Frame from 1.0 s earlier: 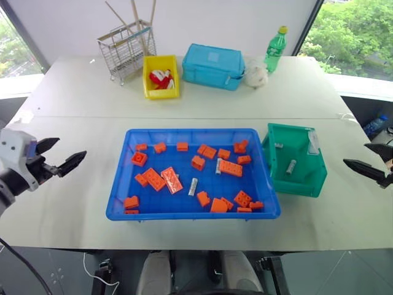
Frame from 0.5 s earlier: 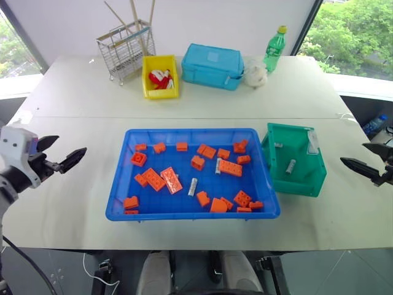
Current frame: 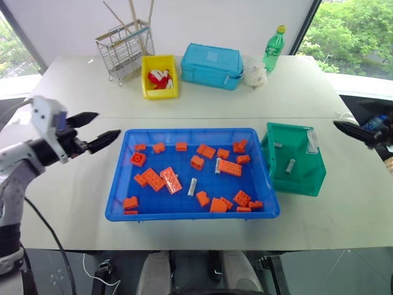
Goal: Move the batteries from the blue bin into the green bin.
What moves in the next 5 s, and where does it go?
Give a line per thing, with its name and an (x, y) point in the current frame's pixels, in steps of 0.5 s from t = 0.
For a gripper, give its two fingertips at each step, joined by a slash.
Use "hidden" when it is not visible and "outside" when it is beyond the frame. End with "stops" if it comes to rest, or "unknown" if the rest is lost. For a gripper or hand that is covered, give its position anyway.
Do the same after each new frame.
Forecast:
flat orange brick: (171, 180) (171, 180) (171, 180) (169, 181) (159, 171) (146, 148) (152, 153) (158, 157) stops
white battery: (171, 176) (171, 176) (171, 176) (169, 176) (167, 175) (166, 175) (166, 175) (166, 175) (201, 172) (244, 168) (287, 163)
left gripper: (99, 114)/(121, 130) (142, 140)/(149, 170) (148, 147)/(151, 179) (147, 146)/(151, 178) (144, 142)/(149, 172) (141, 140)/(147, 169) (141, 143)/(146, 173) (141, 146)/(146, 178) (146, 144)/(151, 175) (152, 141)/(157, 172) (159, 138)/(164, 168)
right gripper: (357, 103)/(333, 122) (224, 143)/(220, 168) (194, 173)/(188, 193) (178, 178)/(172, 193) (165, 171)/(161, 179) (151, 149)/(148, 158) (162, 159)/(159, 170) (173, 169)/(170, 182) (210, 161)/(203, 174) (258, 153)/(246, 164) (306, 144)/(288, 154)

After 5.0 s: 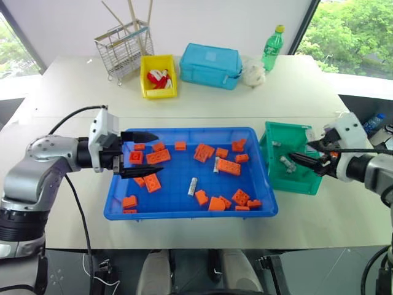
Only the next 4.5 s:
white battery: (287, 163) hidden hidden hidden hidden (283, 172) (287, 176) (288, 177) stops
white battery: (193, 186) (193, 186) (193, 186) (199, 175) (213, 148) (280, 164) (296, 169) (297, 170) stops
white battery: (217, 165) hidden hidden hidden (219, 165) (217, 165) (218, 165) (233, 159) (257, 149) (281, 138)
small orange brick: (201, 197) (201, 197) (201, 197) (203, 196) (208, 192) stops
left gripper: (159, 138)/(164, 168) (161, 144)/(165, 176) (163, 153)/(166, 185) (164, 153)/(167, 186) (164, 147)/(168, 179) (168, 146)/(171, 178) (168, 146)/(171, 178) (169, 146)/(172, 178) (169, 144)/(172, 176) (169, 143)/(173, 174)
right gripper: (306, 144)/(288, 154) (268, 150)/(250, 168) (215, 167)/(207, 191) (200, 165)/(196, 187) (216, 140)/(209, 155) (283, 131)/(266, 148) (235, 143)/(226, 169) (234, 145)/(228, 169) (261, 136)/(252, 156) (288, 127)/(275, 143)

